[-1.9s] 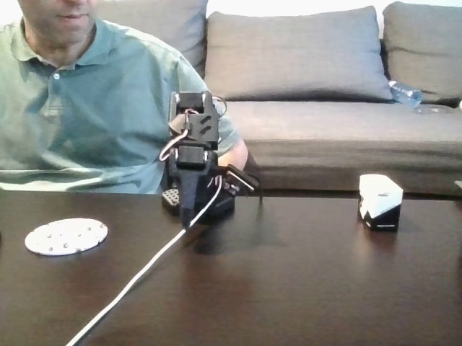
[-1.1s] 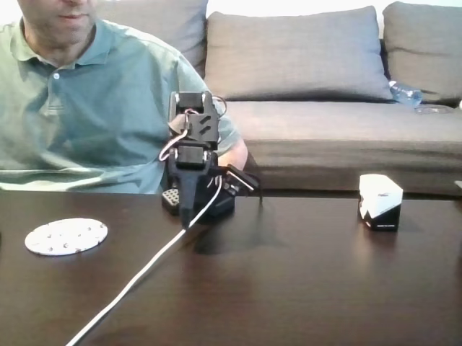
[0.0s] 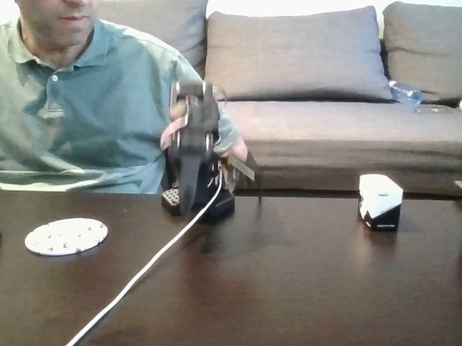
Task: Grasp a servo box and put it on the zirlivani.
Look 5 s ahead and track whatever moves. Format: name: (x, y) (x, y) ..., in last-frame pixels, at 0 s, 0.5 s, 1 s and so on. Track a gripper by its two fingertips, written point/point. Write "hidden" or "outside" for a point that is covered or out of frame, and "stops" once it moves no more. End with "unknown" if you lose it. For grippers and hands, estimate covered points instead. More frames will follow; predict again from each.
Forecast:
black and white servo box: (380, 203) (380, 203) (380, 203) (380, 203) (380, 203) (379, 203) (377, 204) (383, 187) (384, 106) (238, 75) (96, 128)
gripper: (186, 213)/(188, 210) (234, 118)/(257, 93) (352, 168)/(396, 167) (366, 172)/(407, 169) (358, 181)/(395, 182) (353, 194)/(390, 197) (365, 202)/(387, 202) (374, 202)/(391, 202) (394, 103)/(413, 92) (214, 80)/(226, 67) (79, 140)/(68, 135)

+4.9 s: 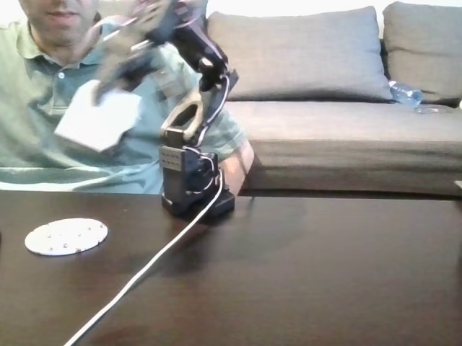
black and white servo box: (99, 119) (83, 165) (71, 192) (71, 200) (72, 208) (72, 213) (68, 216) stops
gripper: (93, 125)/(85, 118) (74, 182)/(60, 181) (73, 186)/(58, 186) (74, 193)/(59, 193) (76, 204)/(60, 203) (78, 205)/(56, 205) (86, 209)/(56, 212) (99, 174)/(71, 173) (205, 110)/(206, 108) (188, 198)/(188, 197) (188, 225)/(188, 225)

